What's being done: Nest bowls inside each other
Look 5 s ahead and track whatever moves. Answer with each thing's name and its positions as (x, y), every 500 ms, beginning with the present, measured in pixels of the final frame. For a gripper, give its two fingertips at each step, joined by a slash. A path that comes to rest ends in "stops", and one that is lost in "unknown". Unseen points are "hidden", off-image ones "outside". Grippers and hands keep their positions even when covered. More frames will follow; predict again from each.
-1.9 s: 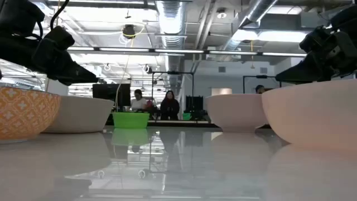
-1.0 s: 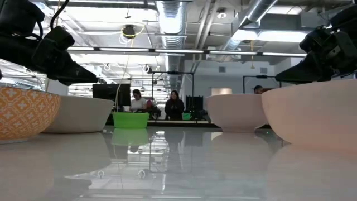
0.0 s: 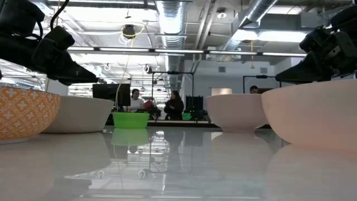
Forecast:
peach bowl: (326, 114) (326, 114) (326, 114) (326, 114) (326, 114) (326, 114) (326, 114) (322, 114) (285, 92) (225, 55) (235, 92)
right gripper: (276, 79)/(277, 76) (276, 79)/(277, 76) (274, 75)/(276, 72) (267, 50)/(269, 46) (257, 55)/(259, 49) (281, 79)/(282, 73) (305, 105)/(298, 98) (298, 113)/(292, 109) (273, 93)/(271, 92) (245, 63)/(244, 61) (252, 93)/(250, 91)

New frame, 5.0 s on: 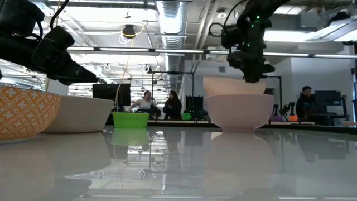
peach bowl: (235, 92) (238, 98) (241, 102) (244, 105) stops
right gripper: (252, 93)/(250, 91) (255, 97)/(253, 95) (257, 95)/(255, 97) (259, 93)/(258, 98) (260, 91)/(258, 92) (261, 88)/(259, 87) (253, 88)/(252, 86) (243, 89)/(244, 87) (213, 80)/(216, 78) (142, 40)/(144, 37) (106, 79)/(105, 76)

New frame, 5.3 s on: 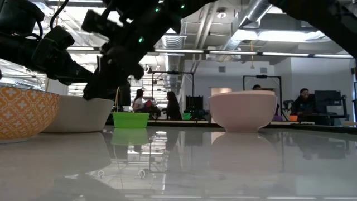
off-white bowl: (73, 114) (76, 112) (121, 89) (201, 65) (242, 79) (242, 83) (242, 88) (243, 93) (243, 100) stops
right gripper: (86, 100)/(84, 97) (91, 108)/(90, 103) (130, 81)/(130, 76) (203, 50)/(204, 46) (236, 70)/(237, 67) (237, 73)/(238, 70) (238, 75)/(239, 73) (239, 77)/(241, 75) (243, 72)/(244, 70) (235, 71)/(236, 69) (226, 70)/(228, 67)

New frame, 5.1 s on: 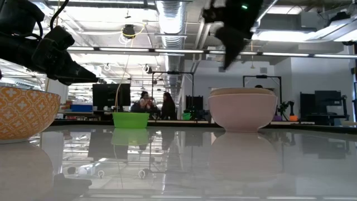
orange patterned bowl: (17, 113) (17, 113) (17, 113) (17, 113) (17, 113) (17, 113) (15, 113) (24, 102) (92, 77) (194, 73) (227, 78)
right gripper: (224, 70)/(226, 67) (144, 62)/(147, 60) (111, 66)/(111, 62) (67, 48)/(64, 41) (23, 78)/(20, 70) (14, 97)/(8, 86) (20, 100)/(11, 87) (28, 122)/(30, 106) (103, 91)/(105, 80) (195, 77)/(197, 72) (224, 80)/(226, 76)

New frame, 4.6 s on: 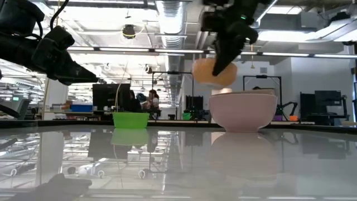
orange patterned bowl: (215, 73) (230, 79) (246, 85) (244, 88) (242, 94) (241, 95) (241, 95) hidden hidden hidden hidden
right gripper: (214, 76)/(215, 71) (227, 81)/(228, 77) (240, 86)/(242, 83) (238, 89)/(240, 86) (238, 95)/(240, 92) (238, 96)/(240, 93) (238, 96)/(240, 93) (237, 95)/(242, 93) (212, 71)/(215, 69) (167, 78)/(170, 76) (135, 102)/(133, 99)

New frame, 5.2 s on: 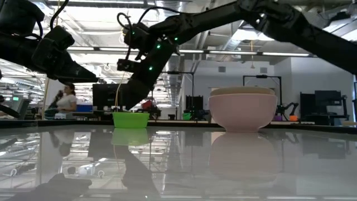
green bowl: (131, 120) (132, 120) (151, 100) (181, 68) (209, 47) (226, 69) (239, 88) (240, 92) (240, 94) hidden hidden
right gripper: (127, 110)/(123, 107) (132, 118)/(131, 114) (151, 100)/(151, 97) (179, 66)/(180, 63) (205, 43)/(206, 40) (220, 67)/(222, 64) (233, 87)/(235, 84) (234, 92)/(236, 90) (235, 89)/(237, 86) (233, 66)/(235, 62) (230, 42)/(233, 39)

